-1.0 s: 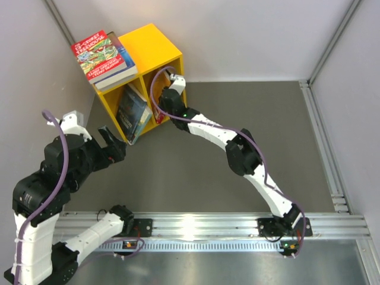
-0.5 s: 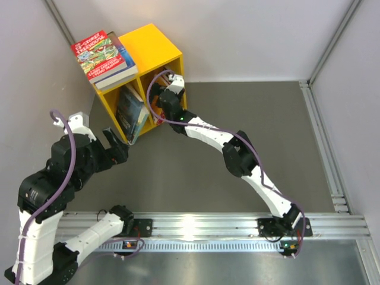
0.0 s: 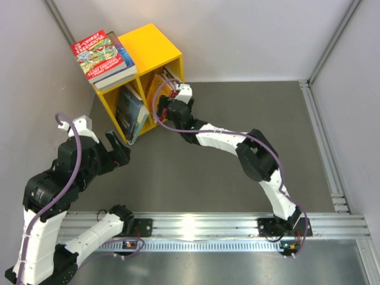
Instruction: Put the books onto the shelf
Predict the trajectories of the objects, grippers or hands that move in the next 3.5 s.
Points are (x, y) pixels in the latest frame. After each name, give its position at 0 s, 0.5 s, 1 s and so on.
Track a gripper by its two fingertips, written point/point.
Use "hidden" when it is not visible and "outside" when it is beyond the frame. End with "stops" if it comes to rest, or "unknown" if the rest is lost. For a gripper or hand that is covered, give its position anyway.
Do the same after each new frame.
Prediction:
robot's left gripper: (106, 158)/(129, 149) (111, 154)/(135, 145) (134, 122)/(157, 118) (126, 141)/(146, 137) (123, 147)/(141, 143) (124, 141)/(143, 138) stops
robot's right gripper: (158, 106)/(177, 107) (182, 100)/(204, 99) (225, 141)/(243, 135) (245, 141)/(266, 139) (242, 145)/(264, 145) (239, 152)/(261, 148) (266, 146)/(287, 147) (260, 135)/(280, 133)

